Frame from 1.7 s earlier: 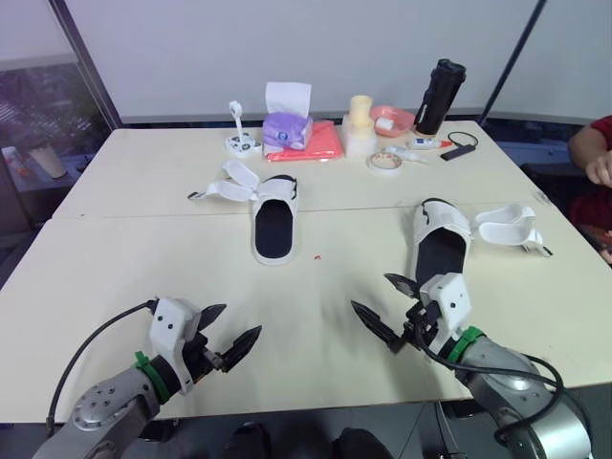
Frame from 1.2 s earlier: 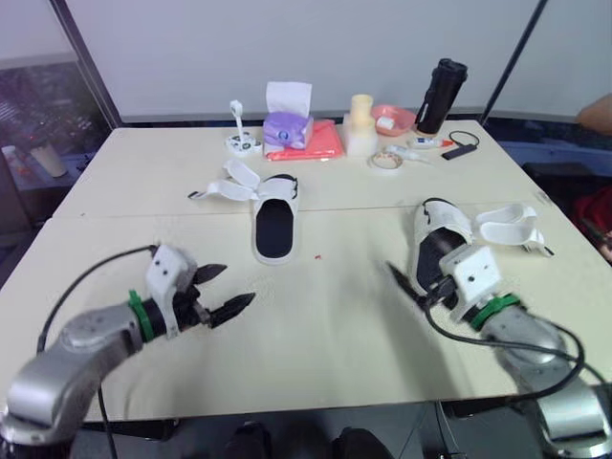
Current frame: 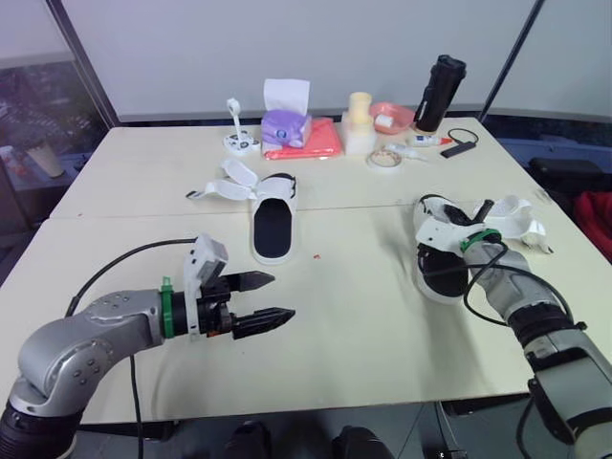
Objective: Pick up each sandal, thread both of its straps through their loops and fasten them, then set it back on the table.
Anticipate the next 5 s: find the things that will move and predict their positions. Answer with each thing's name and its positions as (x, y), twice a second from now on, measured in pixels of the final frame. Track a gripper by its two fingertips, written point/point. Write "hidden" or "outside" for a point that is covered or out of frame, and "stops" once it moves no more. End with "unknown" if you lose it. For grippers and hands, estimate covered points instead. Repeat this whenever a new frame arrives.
white sandal with black insole: (442, 248) (402, 275) (383, 289) (378, 293) (375, 297) (372, 300) stops
left gripper: (275, 278)/(295, 312) (273, 275)/(293, 307) (276, 278)/(298, 309) (289, 282)/(305, 316) (304, 287)/(311, 323) (318, 291)/(318, 331) (314, 303)/(314, 306) (330, 310)/(330, 314) (335, 312)/(334, 316) stops
right gripper: (444, 206)/(440, 219) (378, 243)/(381, 256) (347, 275)/(353, 286) (360, 267)/(365, 282) (381, 249)/(384, 271) (402, 231)/(404, 259) (420, 211)/(416, 244) (409, 203)/(395, 241) (392, 200)/(378, 228) (376, 201)/(371, 212) (402, 192)/(389, 207)

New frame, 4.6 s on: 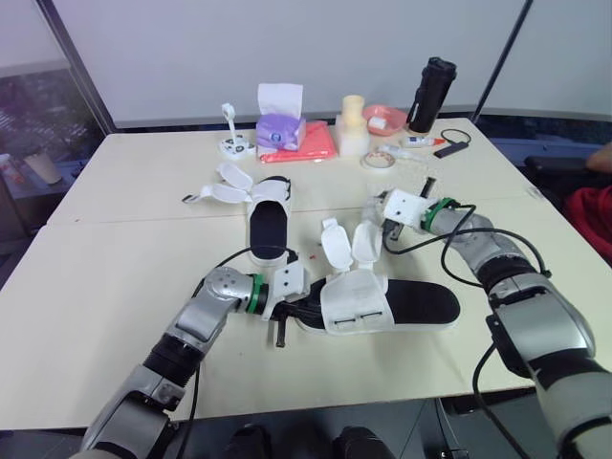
white sandal with black insole: (376, 302) (376, 302) (377, 303) (378, 303) (382, 304) (386, 305) (388, 305) stops
left gripper: (336, 312)/(335, 317) (336, 312)/(335, 317) (337, 312)/(336, 317) (338, 312)/(337, 317) (342, 316)/(341, 321) (346, 320)/(345, 325) (347, 321)/(346, 325) (348, 320)/(347, 325) (348, 319)/(347, 324) (350, 317)/(349, 322) (351, 316)/(351, 320)
right gripper: (373, 201)/(370, 208) (409, 190)/(394, 207) (445, 179)/(417, 205) (481, 167)/(441, 203) (430, 256)/(405, 284) (379, 345)/(370, 365) (374, 337)/(369, 352) (381, 305)/(378, 314) (385, 281)/(383, 284) (378, 283)/(377, 286) (372, 285)/(370, 288)

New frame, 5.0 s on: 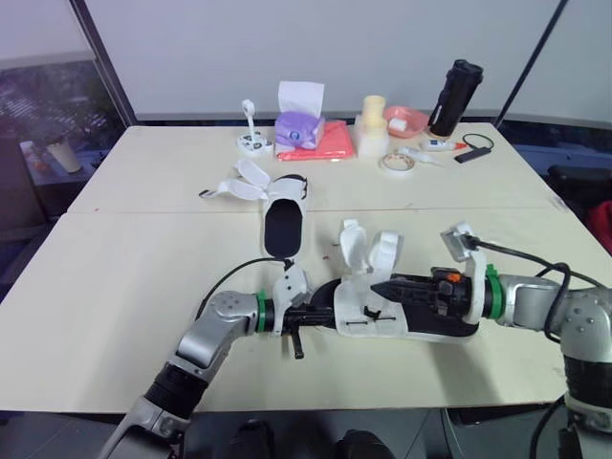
right gripper: (372, 285)/(370, 288) (378, 282)/(376, 285) (382, 281)/(381, 284) (384, 291)/(382, 294) (382, 305)/(381, 308) (407, 292)/(400, 306) (404, 314)/(393, 332) (392, 339)/(380, 357) (377, 341)/(367, 357) (376, 351)/(374, 354) (386, 424)/(384, 427)

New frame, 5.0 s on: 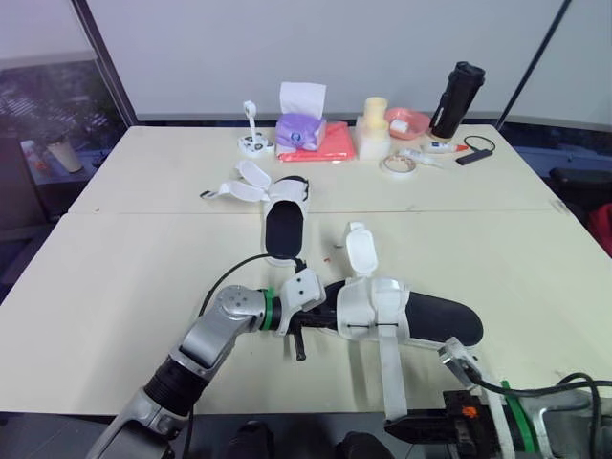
right gripper: (386, 424)/(384, 427) (377, 313)/(375, 317) (371, 250)/(369, 252) (382, 251)/(375, 256) (392, 253)/(382, 260) (387, 243)/(379, 248) (382, 233)/(377, 236) (381, 247)/(379, 252) (386, 244)/(384, 247) (367, 228)/(365, 231) (350, 221)/(349, 224)

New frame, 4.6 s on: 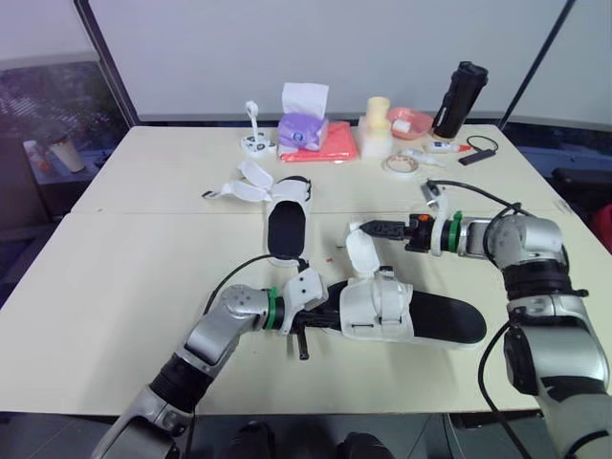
right gripper: (361, 225)/(360, 228) (348, 220)/(346, 223) (339, 217)/(337, 220) (353, 221)/(351, 224) (367, 225)/(364, 228) (354, 221)/(351, 223) (346, 228)/(344, 231) (341, 241)/(342, 247) (390, 214)/(383, 248) (428, 216)/(413, 253) (386, 273)/(376, 303)

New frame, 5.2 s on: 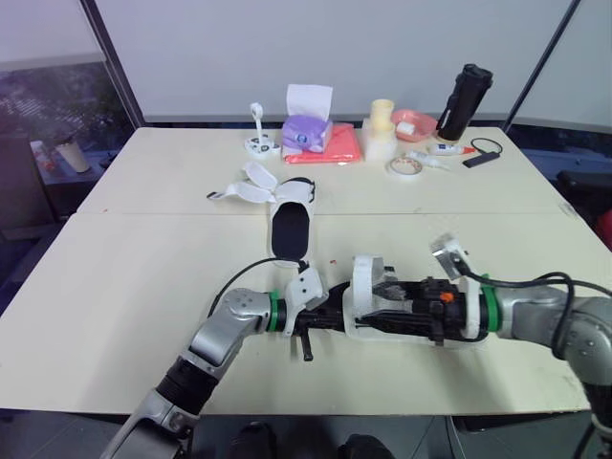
right gripper: (369, 290)/(357, 319) (350, 302)/(347, 305) (356, 291)/(353, 294) (359, 298)/(356, 301) (360, 307)/(357, 310) (362, 304)/(357, 309) (364, 290)/(357, 296) (360, 295)/(355, 299) (356, 299)/(353, 301) (366, 297)/(360, 306) (384, 292)/(374, 312)

